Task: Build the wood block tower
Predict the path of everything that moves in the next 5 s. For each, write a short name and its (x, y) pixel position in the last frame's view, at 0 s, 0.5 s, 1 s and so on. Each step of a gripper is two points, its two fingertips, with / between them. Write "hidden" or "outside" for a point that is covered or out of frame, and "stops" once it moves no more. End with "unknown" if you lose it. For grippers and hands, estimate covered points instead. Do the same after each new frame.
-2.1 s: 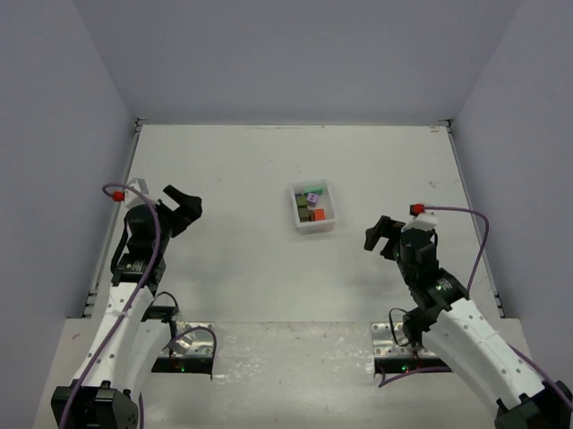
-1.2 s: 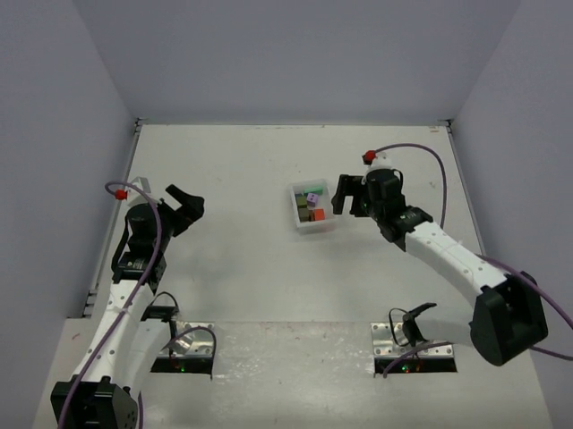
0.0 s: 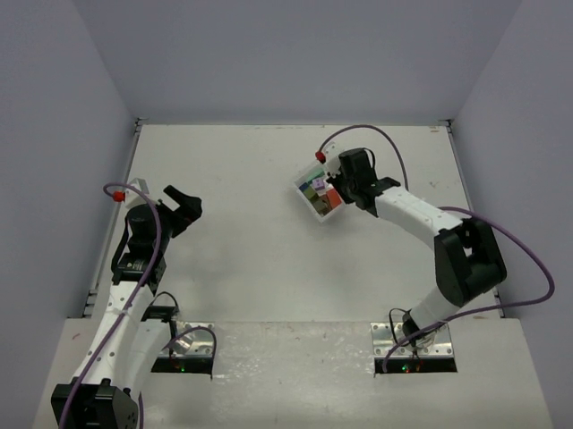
translucent white plastic bin: (321, 190) (333, 185) (340, 189) (334, 193) (330, 197) (336, 188) (338, 152) (338, 131) (343, 138) stops
brown arch block: (326, 202) hidden hidden hidden hidden (271, 249) stops
olive green arch block: (312, 195) hidden hidden (286, 195) (281, 197) stops
mint green rectangular block: (315, 178) hidden hidden hidden (293, 192) stops
red arch block: (333, 198) hidden hidden hidden (263, 251) (250, 260) stops
purple cube: (319, 185) hidden hidden hidden hidden (240, 235) stops
dark grey-green cube: (320, 206) hidden hidden (266, 206) stops
blue block: (305, 187) hidden hidden hidden hidden hidden (290, 216) stops
robot's left gripper: (173, 215)/(197, 200) (172, 220)/(196, 203) (174, 220)/(198, 204) (187, 223)/(210, 207) (194, 224)/(215, 210) (194, 226)/(215, 211) (190, 220)/(212, 206) (188, 220)/(210, 206) (192, 220)/(214, 207) (192, 220)/(214, 206) (189, 224)/(211, 210)
robot's right gripper: (344, 189)/(345, 189) (346, 180)/(346, 179) (343, 179)/(343, 178) (333, 186)/(332, 185) (324, 193)/(323, 191) (331, 184)/(331, 183) (353, 142)/(354, 140) (370, 133)/(371, 133) (347, 139)/(373, 134) (293, 168)/(318, 148) (298, 261)/(320, 242)

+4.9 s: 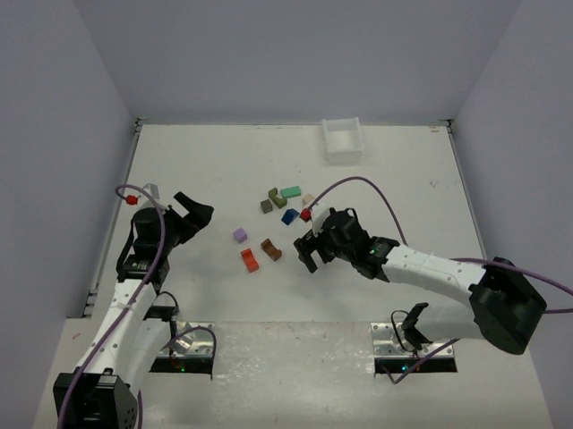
brown arch block: (271, 249) (271, 249) (271, 248) (269, 246) (273, 237) (270, 232) (274, 233) (276, 235) (270, 221) (284, 243) (289, 249)
robot's left gripper: (189, 223)/(211, 209) (188, 226)/(210, 212) (187, 226)/(209, 212) (185, 226)/(207, 211) (221, 219)/(237, 222) (259, 227)/(269, 236) (272, 227)/(275, 231) (275, 228)/(277, 231) (264, 214)/(270, 216) (285, 233)/(292, 237) (286, 243)/(293, 247)
robot's right gripper: (299, 255)/(322, 236) (269, 265)/(289, 245) (268, 258)/(280, 247) (271, 257)/(277, 252) (275, 240)/(279, 239) (274, 236)/(274, 236) (276, 238)/(276, 237) (281, 243)/(281, 241) (308, 237)/(329, 234) (349, 241)/(378, 242) (352, 244)/(382, 244)

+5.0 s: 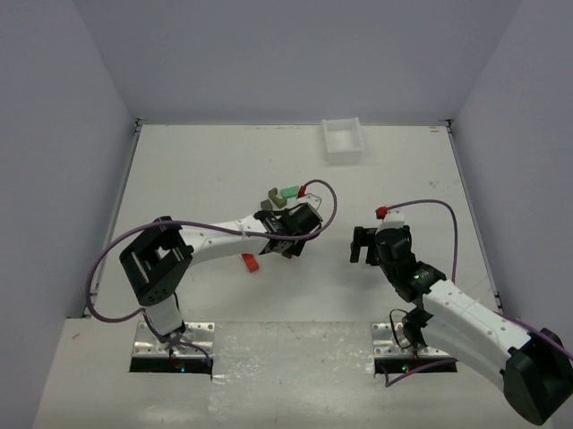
brown arch block: (289, 248) (286, 260) stops
olive green arch block: (277, 198) (277, 198) (277, 198) (277, 198) hidden (277, 198) (276, 198) (275, 199) (276, 199) (284, 217) (286, 217)
robot's left gripper: (288, 240)/(295, 244) (282, 257)/(290, 259) (285, 257)/(293, 259) (279, 255)/(299, 257) (272, 238)/(303, 240) (247, 195)/(276, 190) (258, 185)/(282, 185) (267, 190)/(270, 190) (266, 193)/(268, 193) (275, 209)/(276, 209) (277, 218)/(278, 217)
robot's right gripper: (352, 243)/(382, 244) (351, 245)/(381, 246) (352, 246)/(381, 247) (352, 247)/(381, 248) (351, 249)/(381, 249) (351, 249)/(380, 249) (351, 250)/(380, 249) (351, 250)/(381, 249) (348, 248)/(377, 247) (321, 254)/(343, 243) (284, 237)/(306, 230)

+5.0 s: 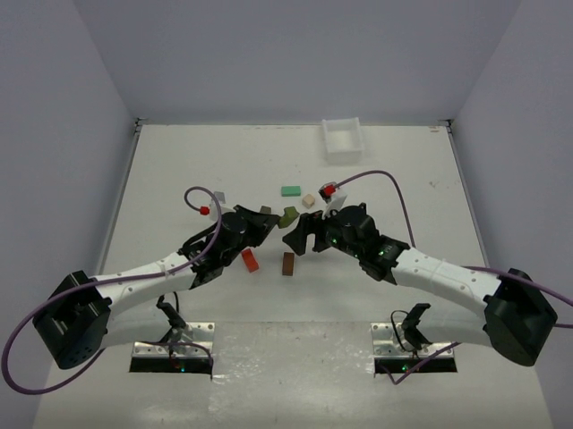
olive green arch block: (286, 217) (286, 218) (285, 220) (291, 226) (317, 260) (308, 266) (304, 266) stops
robot's left gripper: (277, 218)/(278, 217) (277, 220)/(277, 220) (273, 222)/(274, 221) (262, 228)/(273, 212) (221, 221)/(244, 203) (204, 222)/(232, 207) stops
robot's right gripper: (284, 237)/(306, 230) (280, 227)/(296, 223) (280, 223)/(287, 222) (287, 229)/(293, 226) (314, 260)/(322, 258) (307, 268)/(315, 266) (302, 269)/(310, 267) stops

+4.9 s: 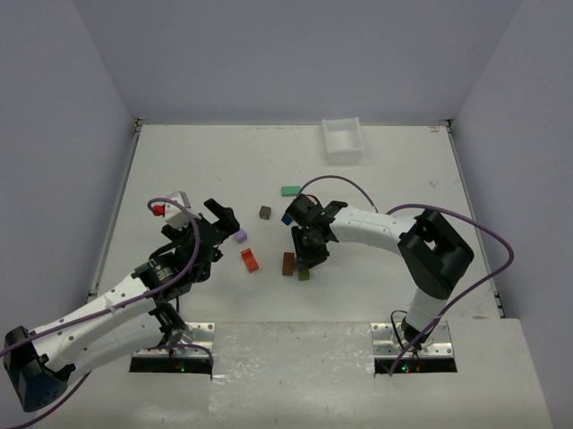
robot's left gripper: (201, 224)/(229, 210) (201, 225)/(229, 211) (202, 225)/(230, 211) (239, 230)/(267, 226) (271, 243)/(274, 243) (280, 246)/(280, 246) (281, 247)/(281, 247) (283, 247)/(283, 247) (284, 248)/(284, 248) (285, 246)/(285, 246) (285, 230)/(285, 230)
robot's right gripper: (300, 267)/(307, 267) (299, 266)/(304, 266) (300, 265)/(304, 265) (300, 256)/(308, 256) (317, 278)/(323, 277) (314, 284)/(318, 283) (307, 282)/(310, 281) (306, 281)/(309, 280) (303, 280)/(306, 279) (303, 280)/(306, 279) (307, 275)/(312, 274)

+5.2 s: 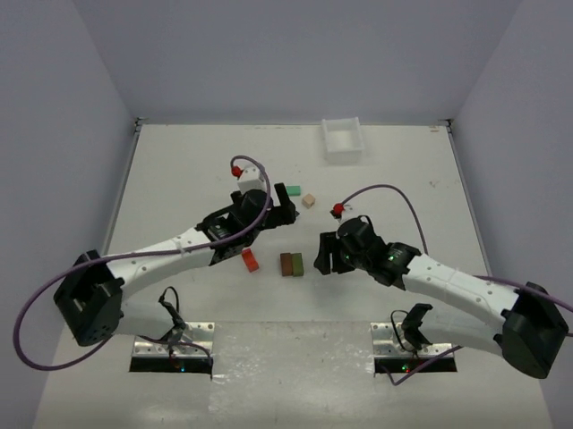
mint green rectangular block: (291, 190) (291, 190) (291, 190) (291, 190) (291, 190) (292, 190) (293, 190) (297, 186) (298, 195) (292, 250) (292, 262)
robot's left gripper: (266, 208)/(292, 206) (212, 218)/(242, 207) (213, 225)/(244, 215) (215, 225)/(245, 215) (218, 224)/(249, 216) (216, 224)/(247, 215) (213, 222)/(244, 213) (213, 222)/(245, 213) (215, 224)/(246, 215) stops
robot's right gripper: (315, 263)/(330, 261) (341, 247)/(372, 249) (341, 252)/(372, 252) (339, 255)/(370, 252) (312, 221)/(340, 210) (274, 193)/(291, 173) (285, 198)/(295, 182) (292, 199)/(294, 194) (301, 189)/(304, 183) (293, 251)/(294, 244) (293, 265)/(293, 258)

